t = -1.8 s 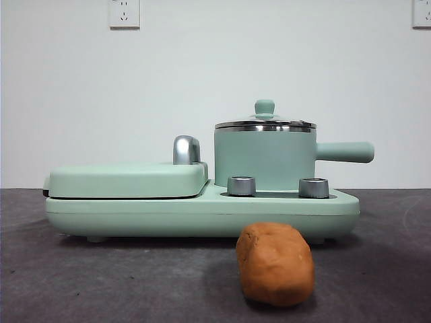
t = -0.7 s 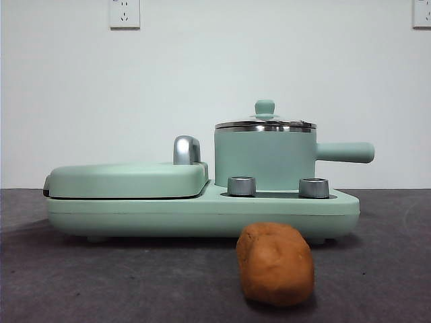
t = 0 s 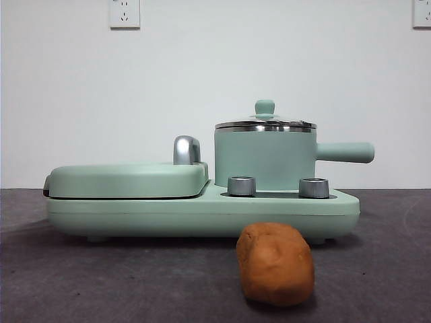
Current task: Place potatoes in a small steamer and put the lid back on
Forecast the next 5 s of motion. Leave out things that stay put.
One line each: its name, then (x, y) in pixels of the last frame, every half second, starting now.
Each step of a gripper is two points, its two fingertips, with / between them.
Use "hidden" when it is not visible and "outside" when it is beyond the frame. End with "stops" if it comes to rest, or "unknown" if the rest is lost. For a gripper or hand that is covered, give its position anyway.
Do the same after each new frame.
glass lid with green knob: (265, 118) (265, 118) (265, 118) (265, 118) (265, 118) (265, 118) (265, 118) (244, 90) (207, 59) (174, 55) (160, 59)
left gripper: outside outside (164, 31)/(204, 0) (219, 68)/(261, 44) (244, 102)/(284, 92) (248, 116)/(281, 110) (253, 115)/(276, 112) (235, 81)/(255, 79) (198, 46)/(218, 45) (164, 42)/(185, 41) (152, 46)/(172, 45)
right gripper: outside outside outside outside outside outside outside outside outside (259, 136)/(332, 169) (227, 240)/(296, 241)

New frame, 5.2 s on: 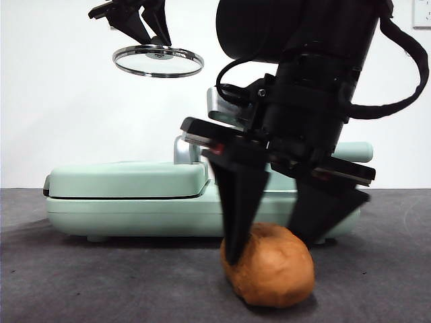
orange-brown potato: (268, 265) (248, 198) (245, 81) (264, 126) (269, 138) hidden hidden hidden hidden hidden hidden
glass lid with green knob: (158, 59) (145, 61) (137, 62) (137, 63) (136, 71) (153, 71) (185, 67) (224, 68) (258, 85) (262, 101) (265, 114)
left gripper: (150, 46)/(170, 46) (136, 48)/(157, 48) (129, 48)/(150, 49) (129, 48)/(150, 50) (127, 58)/(149, 59) (143, 56)/(166, 57) (175, 51)/(198, 51) (213, 52)/(236, 51) (246, 71)/(269, 70) (253, 91)/(274, 89) (256, 108)/(277, 106)
right gripper: (232, 263)/(291, 250) (221, 196)/(269, 185) (227, 81)/(262, 75) (251, 125)/(275, 120) (257, 137)/(278, 133) (247, 135)/(284, 134) (273, 82)/(318, 91) (299, 20)/(347, 34) outside outside outside

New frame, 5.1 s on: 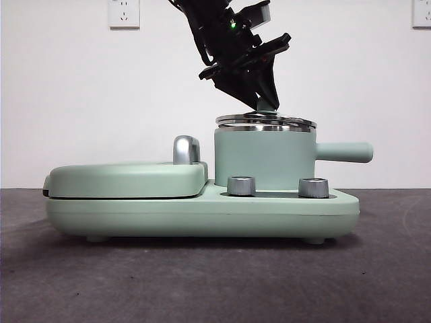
left gripper: (257, 111)/(277, 109) (256, 113)/(276, 111) (255, 114)/(275, 112) (233, 95)/(271, 85) outside outside outside outside outside outside outside

